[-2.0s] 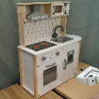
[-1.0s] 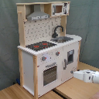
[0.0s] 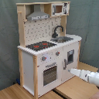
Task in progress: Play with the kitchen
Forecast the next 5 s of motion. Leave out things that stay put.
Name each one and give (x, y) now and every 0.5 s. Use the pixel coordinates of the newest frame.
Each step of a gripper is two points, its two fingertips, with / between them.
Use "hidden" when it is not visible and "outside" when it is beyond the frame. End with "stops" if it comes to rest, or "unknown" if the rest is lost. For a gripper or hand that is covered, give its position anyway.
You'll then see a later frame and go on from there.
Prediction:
gripper: (69, 70)/(74, 72) (68, 70)/(73, 73) (68, 70)/(72, 75) (69, 71)/(72, 77) (69, 72)/(71, 79) (68, 71)/(70, 78) (66, 68)/(67, 76) (63, 66)/(64, 74) (61, 66)/(62, 74) (59, 66)/(60, 74) (57, 65)/(59, 73)

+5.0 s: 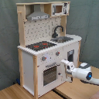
white toy oven door with window and gray handle: (50, 75) (50, 75) (50, 75) (50, 75) (51, 76) (51, 76) (52, 77) (52, 78) (53, 78) (54, 79) (54, 79)
gripper: (57, 65)/(59, 73) (55, 65)/(57, 72) (54, 61)/(55, 68) (54, 63)/(54, 67) (54, 64)/(54, 64) (56, 65)/(56, 65) (56, 66)/(56, 66) (57, 66)/(57, 66) (57, 66)/(57, 66) (58, 67)/(58, 67) (58, 68)/(58, 68)

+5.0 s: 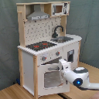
gripper: (58, 68)/(58, 68) (59, 68)/(59, 68) (60, 68)/(60, 68) (61, 67)/(61, 72) (61, 65)/(62, 73) (62, 61)/(62, 69) (63, 56)/(63, 64) (62, 53)/(63, 61) (62, 51)/(64, 58) (62, 47)/(65, 55) (62, 44)/(66, 51)

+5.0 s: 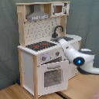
gripper: (62, 44)/(66, 51) (62, 41)/(67, 48) (61, 40)/(67, 47) (60, 43)/(66, 48) (58, 45)/(65, 50) (58, 46)/(66, 50) (59, 48)/(67, 51) (59, 49)/(67, 52) (59, 50)/(68, 52) (60, 52)/(68, 53) (61, 55)/(69, 55)

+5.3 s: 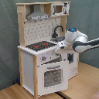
white toy oven door with window and gray handle: (53, 78) (53, 78) (53, 78) (53, 78) (53, 78) (53, 78) (53, 78) (53, 78) (54, 80) (55, 81) (56, 82)
gripper: (60, 56)/(69, 56) (60, 58)/(67, 57) (58, 60)/(66, 59) (57, 61)/(64, 59) (56, 62)/(63, 60) (59, 61)/(59, 61) (58, 63)/(58, 63) (58, 66)/(58, 66) (58, 68)/(58, 68) (57, 70)/(57, 70) (57, 71)/(57, 71)

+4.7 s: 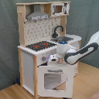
gripper: (57, 71)/(57, 71) (58, 71)/(58, 71) (59, 73)/(59, 73) (58, 71)/(63, 72) (56, 70)/(64, 72) (55, 66)/(64, 68) (56, 62)/(64, 65) (57, 60)/(66, 62) (59, 57)/(68, 59) (62, 54)/(70, 57) (64, 51)/(73, 54)

